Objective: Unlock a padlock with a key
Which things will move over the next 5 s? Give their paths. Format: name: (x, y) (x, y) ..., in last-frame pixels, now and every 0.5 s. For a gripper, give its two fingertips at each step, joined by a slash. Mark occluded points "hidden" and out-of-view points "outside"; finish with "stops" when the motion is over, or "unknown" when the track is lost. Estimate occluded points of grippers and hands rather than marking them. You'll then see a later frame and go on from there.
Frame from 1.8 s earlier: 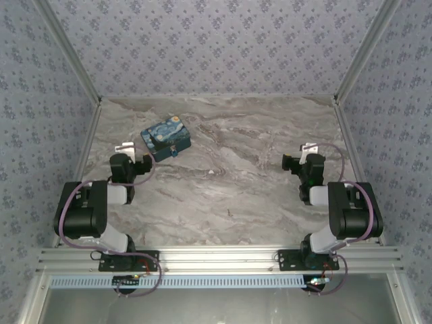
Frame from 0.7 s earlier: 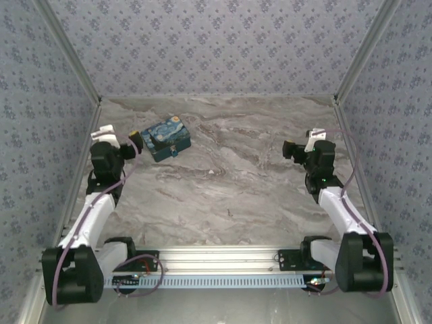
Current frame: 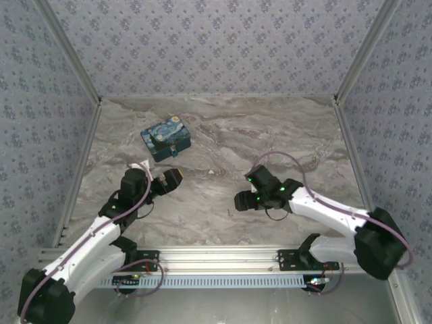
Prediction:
small metal key: (229, 213) hidden hidden hidden hidden (228, 176) (228, 169) (219, 163) (210, 165) stops
robot's left gripper: (163, 179)/(180, 171) (166, 178)/(183, 171) (165, 178)/(182, 170) (165, 177)/(181, 169) (165, 177)/(181, 170) (183, 171)/(195, 164) (204, 167)/(208, 153) (212, 173)/(211, 157) (212, 169)/(210, 155) (212, 166)/(210, 159) (211, 164)/(211, 161)
robot's right gripper: (238, 202)/(254, 200) (223, 210)/(234, 206) (226, 214)/(232, 211) (228, 215)/(233, 213) (231, 212)/(231, 212) (229, 186)/(230, 186) (233, 164)/(233, 164) (220, 157)/(220, 157) (209, 163)/(210, 163) stops

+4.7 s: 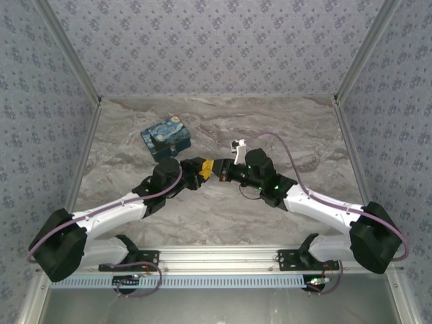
small metal key: (209, 167) (209, 166) (209, 165) (207, 165) (208, 167) (208, 168) (209, 160) (212, 146) (219, 146) stops
robot's left gripper: (211, 166)/(210, 160) (212, 166)/(211, 160) (212, 168)/(210, 160) (212, 168)/(211, 160) (212, 166)/(211, 161) (211, 164)/(211, 162) (210, 161)/(210, 161) (213, 137)/(213, 137) (219, 130)/(219, 130) stops
robot's right gripper: (210, 162)/(210, 162) (212, 163)/(213, 163) (212, 159)/(212, 159) (209, 161)/(209, 161) (209, 162)/(209, 162) (211, 163)/(211, 163) (215, 164)/(216, 165) (225, 152)/(229, 152) (223, 149)/(224, 146) (220, 145)/(220, 143) (217, 143)/(218, 142)

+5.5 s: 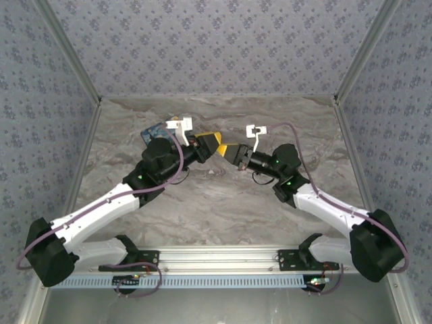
blue Starry Night tin box: (165, 138) (165, 138) (165, 138) (167, 139) (178, 141) (189, 145) (194, 146) (195, 149) (199, 155) (209, 157) (218, 158)
small metal key: (219, 146) (231, 165) (237, 175) (241, 178) (249, 176) (258, 175) (264, 176) stops
robot's left gripper: (214, 132)/(219, 133) (179, 128)/(201, 124) (175, 129)/(198, 128) (181, 129)/(202, 130) (187, 135)/(209, 138) (197, 155)/(220, 161) (213, 172)/(235, 180) (192, 152)/(216, 157) (190, 156)/(213, 161) (205, 163)/(227, 170) (233, 164)/(255, 170)
robot's right gripper: (218, 146)/(219, 146) (233, 168)/(233, 168) (240, 178)/(240, 178) (241, 180)/(241, 180) (248, 178)/(249, 178) (261, 175)/(261, 175) (269, 176)/(269, 176) (268, 178)/(268, 178) stops

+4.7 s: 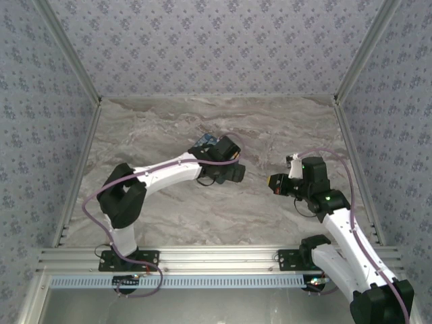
blue Starry Night tin box: (213, 158) (222, 158) (228, 157) (228, 157) (228, 157) (228, 157) (229, 156) stops
small metal key: (266, 178) (263, 179) (255, 175) (238, 163) (233, 156) stops
robot's left gripper: (218, 166)/(241, 172) (235, 164)/(257, 170) (210, 160)/(230, 167) (211, 167)/(226, 170) (214, 171)/(227, 174) (218, 170)/(230, 173) (223, 171)/(233, 174) (225, 171)/(232, 172) (226, 170)/(231, 170) stops
robot's right gripper: (269, 179)/(269, 179) (269, 182)/(269, 182) (256, 181)/(256, 181) (241, 166)/(241, 166) (235, 158)/(235, 158) stops

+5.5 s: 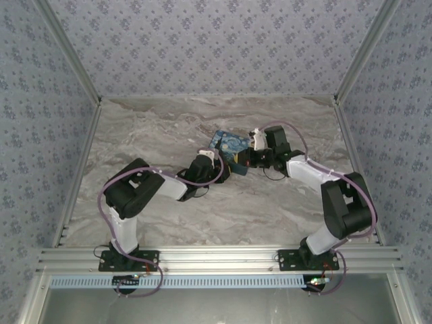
small metal key: (233, 156) (239, 175) (239, 185) (238, 179) (237, 178) stops
robot's right gripper: (236, 157)/(236, 157) (240, 181)/(240, 181) (239, 188)/(239, 188) (238, 184)/(239, 184) (238, 182)/(238, 182) (237, 182)/(237, 182) (237, 181)/(237, 181) (236, 179)/(236, 178) stops

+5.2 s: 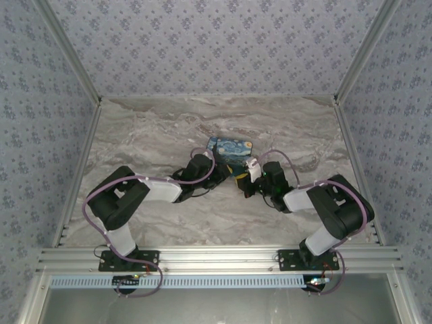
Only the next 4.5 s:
small metal key: (237, 174) (235, 173) (234, 173) (236, 172) (237, 172) (235, 174) (234, 176) (233, 178) stops

